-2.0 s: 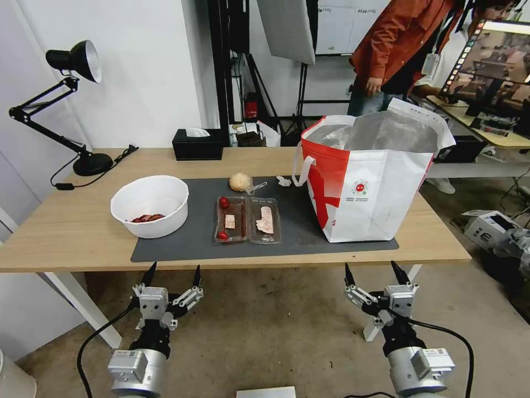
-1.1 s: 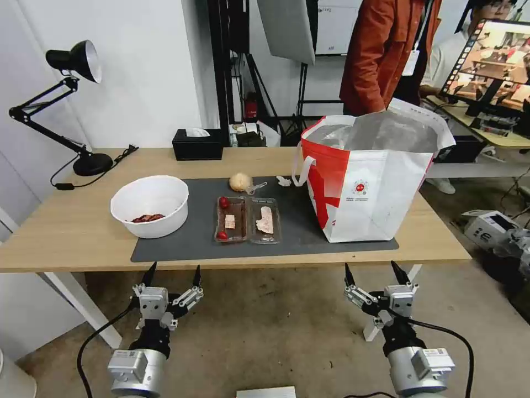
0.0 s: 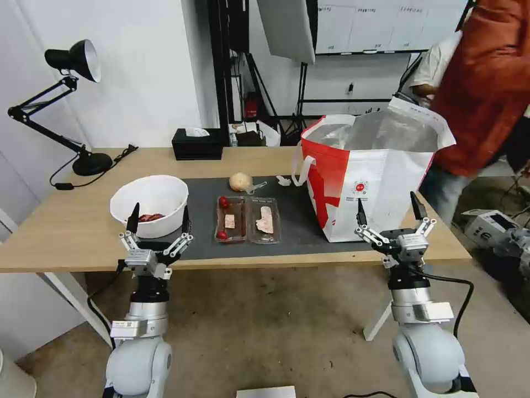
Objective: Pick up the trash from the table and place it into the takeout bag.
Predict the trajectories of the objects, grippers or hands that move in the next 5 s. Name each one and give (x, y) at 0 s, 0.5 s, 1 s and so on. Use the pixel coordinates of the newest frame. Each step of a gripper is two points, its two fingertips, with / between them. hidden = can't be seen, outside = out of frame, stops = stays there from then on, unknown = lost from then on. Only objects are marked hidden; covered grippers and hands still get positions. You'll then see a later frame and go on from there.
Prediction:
robot's left gripper: (137, 206)/(187, 208) (140, 211)/(189, 214) (143, 215)/(193, 218) (150, 224)/(200, 228) (146, 232)/(196, 237) (137, 241)/(187, 245) (139, 243)/(188, 248) stops
robot's right gripper: (412, 194)/(361, 201) (383, 196)/(342, 197) (336, 215)/(312, 201) (301, 243)/(280, 222) (280, 250)/(262, 227) (271, 248)/(258, 221) (267, 246)/(255, 219) (267, 247)/(255, 220) (266, 246)/(254, 219) (266, 244)/(254, 218) (266, 240)/(252, 215)

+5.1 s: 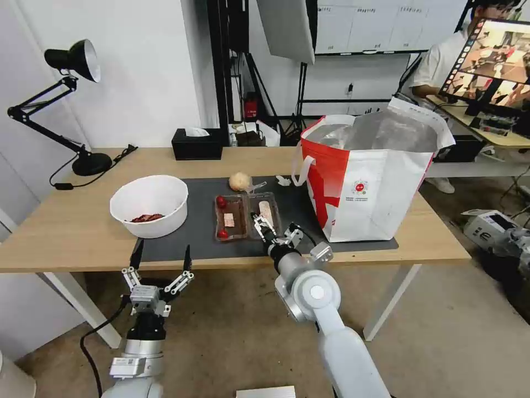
clear plastic clamshell food box: (247, 217) (245, 214) (243, 211) (237, 211) (230, 212) (223, 214) stops
robot's left gripper: (141, 244)/(189, 247) (141, 244)/(189, 247) (139, 244)/(187, 247) (134, 242)/(183, 245) (133, 243)/(182, 245) (132, 242)/(181, 244) (122, 239)/(173, 240) (119, 235)/(168, 233) (120, 235)/(164, 230) (131, 237)/(172, 231) (144, 233)/(179, 226)
robot's right gripper: (266, 239)/(252, 214) (263, 234)/(247, 212) (260, 229)/(242, 209) (247, 229)/(225, 213) (243, 224)/(219, 210) (235, 219)/(209, 206) (238, 215)/(211, 205) (258, 197)/(231, 201) (238, 192)/(228, 196) (226, 203)/(225, 203) (224, 205)/(224, 205)

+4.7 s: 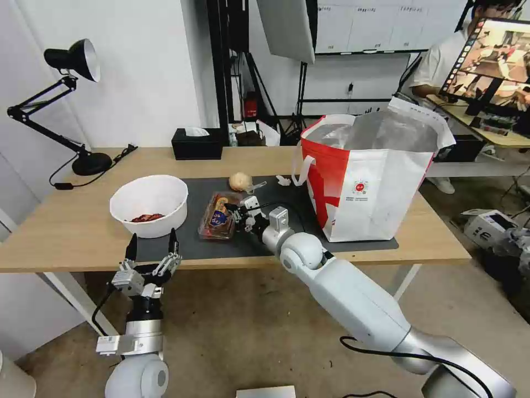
robot's left gripper: (135, 236)/(174, 230) (148, 232)/(178, 222) (156, 231)/(178, 216) (165, 236)/(182, 216) (177, 236)/(190, 213) (183, 225)/(194, 201) (186, 224)/(197, 200) (190, 220)/(200, 196) (197, 220)/(207, 196) (200, 222)/(210, 198) (205, 222)/(215, 198)
robot's right gripper: (226, 205)/(226, 205) (225, 205)/(225, 205) (225, 208)/(225, 208) (224, 213)/(224, 213) (223, 213)/(223, 213) (222, 214)/(222, 214) (221, 215)/(221, 215) (222, 220)/(222, 220) stops

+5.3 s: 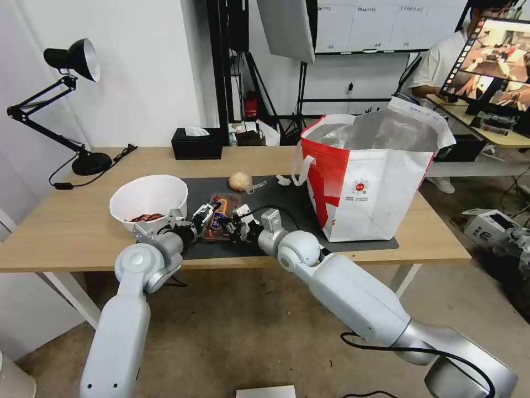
clear plastic clamshell food box: (220, 217) (222, 216) (223, 215) (222, 214) (219, 211) (215, 206) (210, 187) (212, 159) (231, 122) (263, 102) (296, 89)
robot's left gripper: (209, 224)/(219, 203) (213, 219)/(218, 210) (212, 217)/(212, 217) (213, 214)/(213, 214) (212, 208)/(212, 208) (205, 207)/(205, 207) (198, 191)/(198, 191) (199, 160)/(199, 160) (216, 122)/(217, 122) (248, 106)/(248, 106) (284, 89)/(285, 89)
robot's right gripper: (220, 220)/(220, 220) (219, 220)/(219, 220) (220, 220)/(220, 220) (236, 183)/(225, 189) (270, 184)/(244, 199) (300, 208)/(267, 218) (306, 225)/(272, 236) (309, 233)/(275, 246) (313, 235)/(278, 248) (315, 236)/(280, 249) (318, 234)/(282, 246)

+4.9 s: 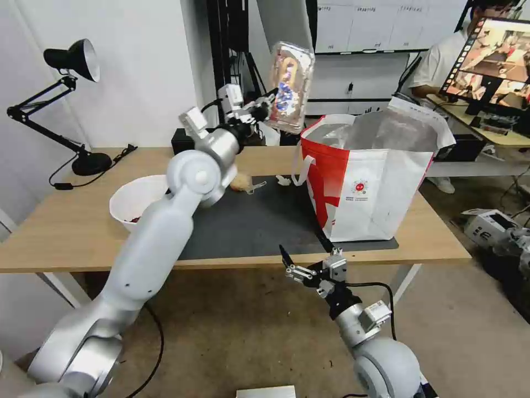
clear plastic clamshell food box: (289, 88) (323, 94) (340, 110) (347, 121) (349, 131) hidden hidden hidden hidden hidden hidden
robot's left gripper: (272, 90)/(272, 90) (311, 94)/(311, 94) (330, 106)/(330, 106) (336, 114)/(336, 114) (333, 122)/(343, 120) (318, 111)/(347, 109) (250, 80)/(288, 89) (172, 130)/(213, 138) (139, 169)/(183, 173) (136, 201)/(181, 203) (140, 214)/(187, 214)
robot's right gripper: (317, 234)/(281, 247) (320, 235)/(283, 247) (318, 234)/(282, 246) (319, 232)/(283, 244) (321, 229)/(285, 239) (323, 227)/(286, 238) (334, 221)/(297, 231) (326, 225)/(290, 236) (324, 229)/(289, 241) (325, 234)/(290, 246) (328, 244)/(294, 258)

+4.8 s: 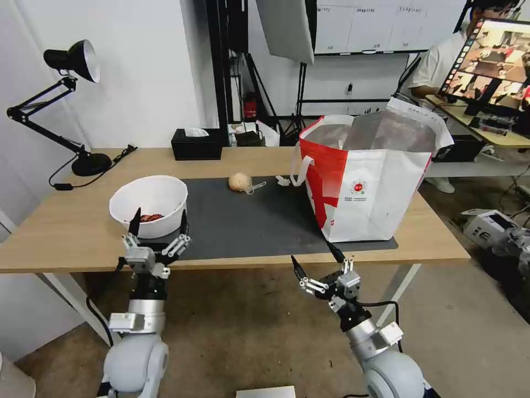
robot's left gripper: (139, 211)/(185, 212) (140, 218)/(187, 219) (133, 223)/(181, 223) (125, 231)/(174, 231) (114, 242)/(164, 239) (117, 241)/(167, 238) (124, 240)/(175, 237) (129, 241)/(179, 238) (133, 240)/(182, 236) (138, 240)/(186, 237) (140, 240)/(187, 236)
robot's right gripper: (328, 243)/(293, 257) (329, 239)/(295, 253) (332, 236)/(296, 250) (359, 241)/(316, 251) (364, 246)/(320, 254) (350, 241)/(309, 250) (313, 224)/(279, 232) (283, 210)/(251, 216) (277, 188)/(245, 191) (281, 183)/(251, 183) (293, 179)/(265, 175)

